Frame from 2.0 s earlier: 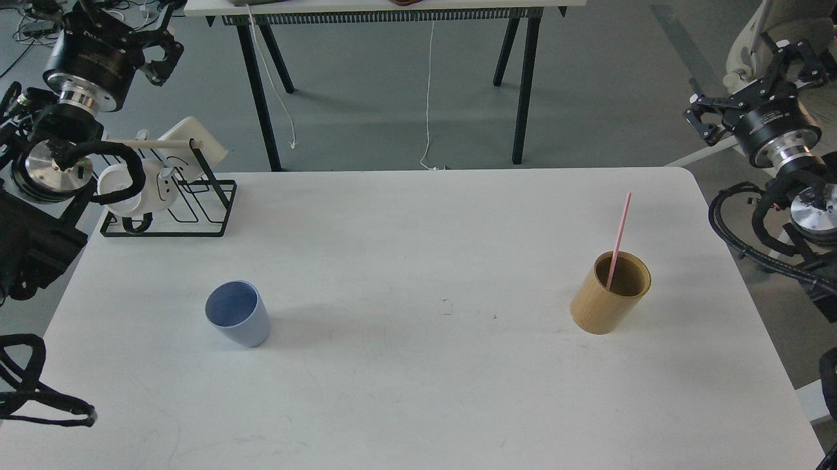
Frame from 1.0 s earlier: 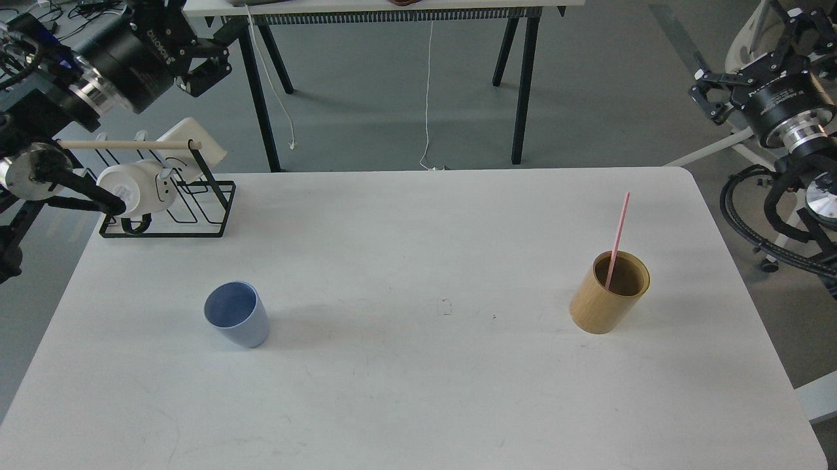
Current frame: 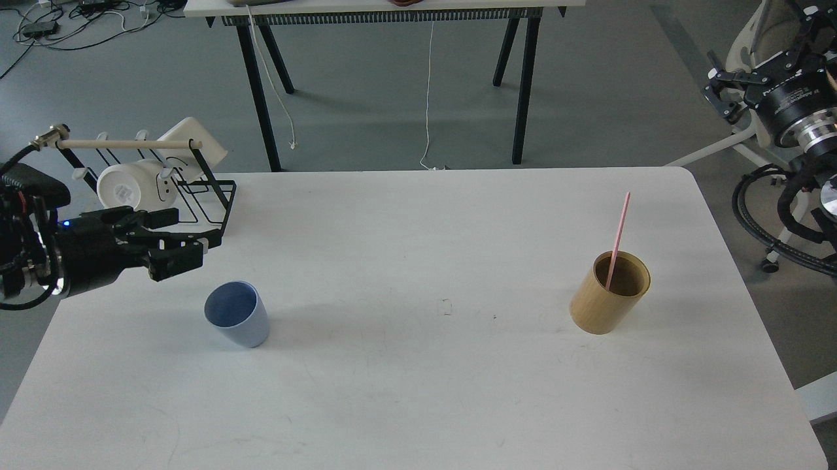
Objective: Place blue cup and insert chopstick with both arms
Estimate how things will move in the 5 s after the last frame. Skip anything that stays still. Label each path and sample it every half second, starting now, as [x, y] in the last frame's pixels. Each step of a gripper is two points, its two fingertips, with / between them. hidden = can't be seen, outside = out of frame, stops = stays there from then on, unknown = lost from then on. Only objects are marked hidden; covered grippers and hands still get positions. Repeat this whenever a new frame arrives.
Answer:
blue cup: [238, 313] [238, 313] [240, 315] [282, 310] [396, 298] [484, 295] [477, 309] [472, 321] stops
robot's left gripper: [212, 240]/[172, 219] [227, 280]/[202, 262] [221, 290]/[217, 287] [234, 271]/[232, 269] [388, 213]/[386, 211] [470, 267]/[468, 264] [466, 283]/[463, 280] [461, 296]/[455, 288] [474, 230]/[431, 199] outside/[334, 24] outside
robot's right gripper: [787, 2]/[716, 50] outside/[722, 45] outside/[722, 45] outside/[728, 44] outside/[756, 10] outside outside/[784, 1] outside/[787, 5] outside/[771, 21] outside/[775, 34] [682, 22]/[695, 68]

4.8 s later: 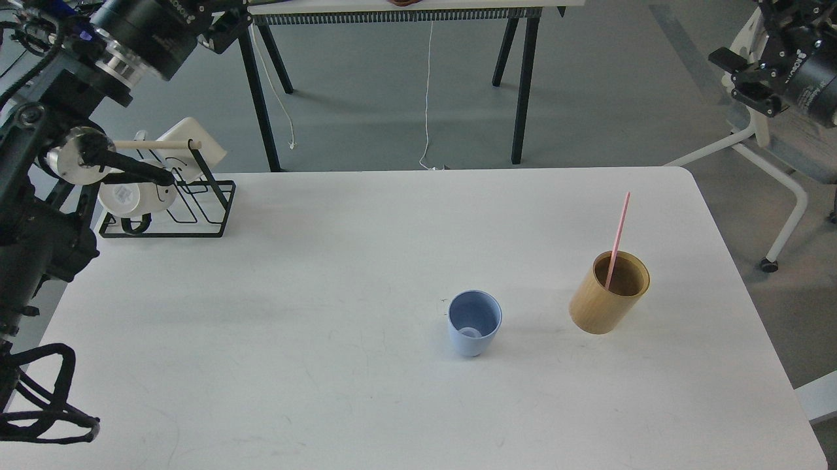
pink chopstick: [615, 257] [615, 257] [615, 257] [615, 257] [638, 227] [569, 207] [472, 192] [465, 219] [482, 217] [498, 233] [492, 265]
robot's left gripper: outside outside/[131, 26] [59, 1]/[132, 43] outside/[133, 41] outside/[131, 39] stops
robot's right gripper: outside/[711, 51] [635, 108]/[675, 118] [591, 214]/[613, 211] [606, 222]/[607, 222] [632, 195]/[632, 194] [620, 58]/[621, 58] [459, 156]/[459, 156] [458, 196]/[458, 196] [468, 167]/[469, 167] [491, 204]/[492, 204] [473, 247]/[502, 240]

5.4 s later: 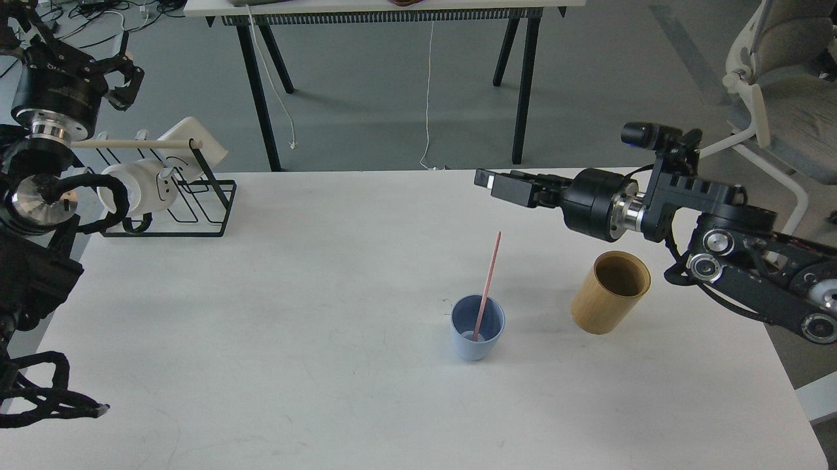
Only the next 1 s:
robot's left gripper: outside/[129, 36] outside/[152, 35] outside/[192, 24]
robot's right gripper: [486, 150]/[525, 153] outside/[637, 27] outside/[643, 35]

